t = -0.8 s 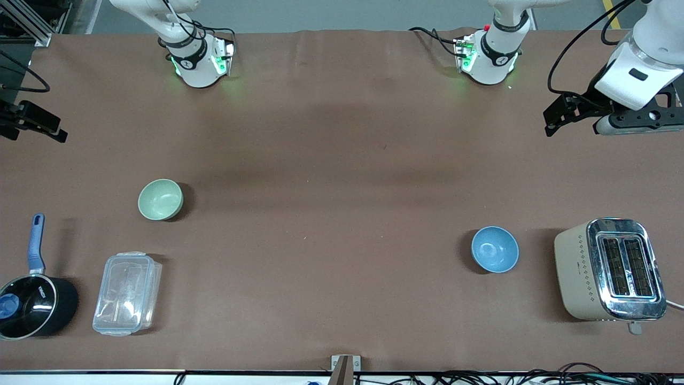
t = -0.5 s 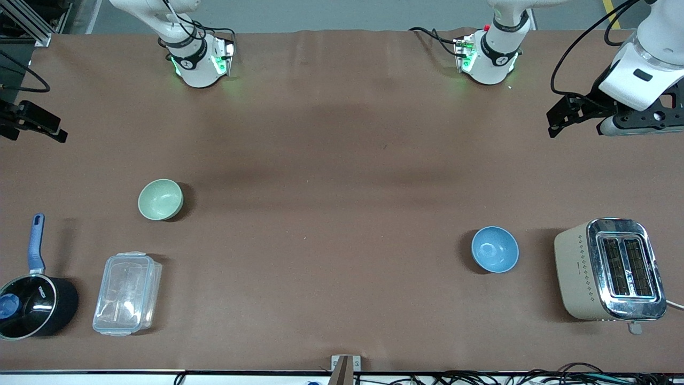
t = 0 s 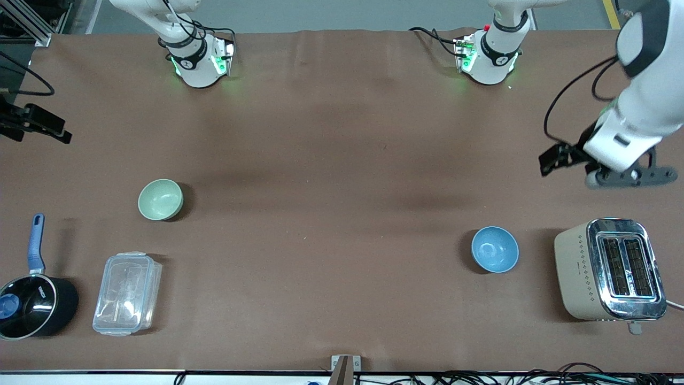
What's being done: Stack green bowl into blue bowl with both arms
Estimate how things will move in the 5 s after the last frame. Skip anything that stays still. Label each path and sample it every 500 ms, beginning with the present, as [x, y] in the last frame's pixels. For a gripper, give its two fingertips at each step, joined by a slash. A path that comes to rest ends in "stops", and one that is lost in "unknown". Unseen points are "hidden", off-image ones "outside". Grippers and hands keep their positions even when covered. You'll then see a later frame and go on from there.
green bowl: [160, 200] [160, 200] [160, 200] [161, 199] [163, 197] [173, 193] [201, 193] [230, 194] [278, 192] [313, 190] [318, 188]
blue bowl: [495, 249] [495, 249] [495, 249] [494, 249] [480, 249] [428, 241] [376, 219] [324, 196] [318, 194] stops
robot's left gripper: [544, 171]/[585, 170] [512, 225]/[546, 225] [508, 241]/[535, 237] [510, 245]/[517, 244] [508, 249]/[509, 248] [430, 233]/[431, 232] [357, 203]/[359, 202] [335, 190]/[340, 189] [362, 222]/[389, 212] [465, 218]/[502, 210] [534, 195]/[577, 191]
robot's right gripper: [24, 138]/[68, 140] [78, 183]/[115, 184] [117, 202]/[148, 200] [135, 205]/[160, 203] [146, 204]/[156, 203] [142, 194]/[144, 194] [133, 187]/[135, 187] [206, 190]/[208, 190] [251, 192]/[253, 192] [299, 185]/[300, 185] [302, 183]/[303, 184]

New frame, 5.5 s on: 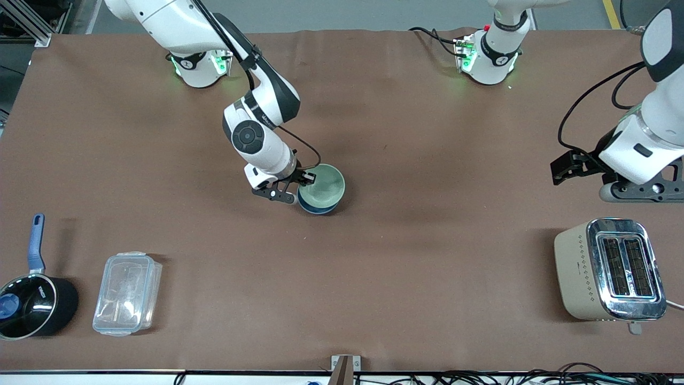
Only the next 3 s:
robot's left gripper: [556, 181]/[602, 181] [554, 179]/[599, 179] [554, 178]/[598, 178] [552, 177]/[596, 178] [552, 177]/[596, 178] [548, 175]/[593, 176] [540, 159]/[585, 161]
robot's right gripper: [304, 182]/[305, 182] [296, 182]/[309, 186] [239, 184]/[269, 191] [104, 173]/[143, 182] [26, 134]/[70, 139] stops

